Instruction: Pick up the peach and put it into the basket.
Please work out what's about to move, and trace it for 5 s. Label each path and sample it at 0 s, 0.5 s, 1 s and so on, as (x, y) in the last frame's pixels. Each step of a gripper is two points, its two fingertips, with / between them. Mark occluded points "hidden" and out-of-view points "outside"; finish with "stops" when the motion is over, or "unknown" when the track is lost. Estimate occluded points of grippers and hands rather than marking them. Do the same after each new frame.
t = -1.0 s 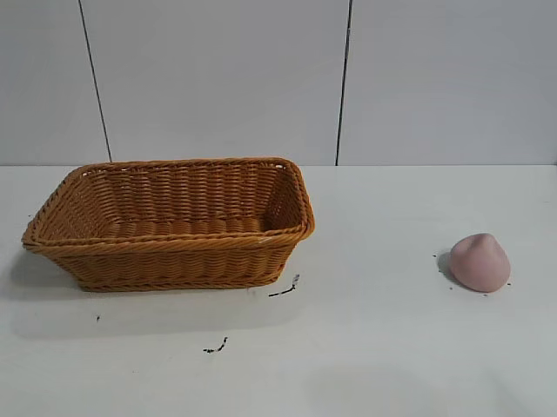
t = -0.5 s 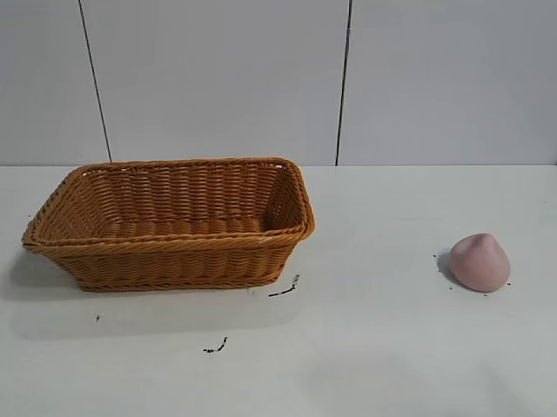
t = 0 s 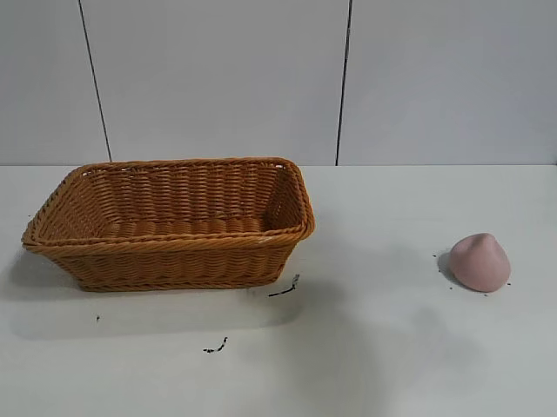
pink peach: (480, 262) (480, 262) (480, 262) (480, 262) (488, 257) (479, 132) (391, 77) (229, 127) (224, 202) (217, 219) (217, 219)
black robot gripper: outside (502, 149)/(555, 152) (458, 245)/(533, 251) (454, 263)/(524, 268) (477, 255)/(511, 243) (469, 133)/(501, 115) (383, 77)/(414, 58) (223, 130)/(246, 112) (216, 208)/(238, 192) (185, 119)/(259, 110) (312, 44)/(386, 41)

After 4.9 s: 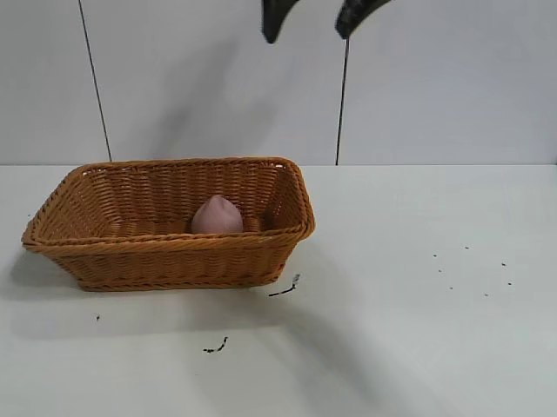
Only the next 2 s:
black robot gripper: (271, 43)/(343, 38) (445, 47)/(522, 48) (506, 6)/(555, 8) outside outside

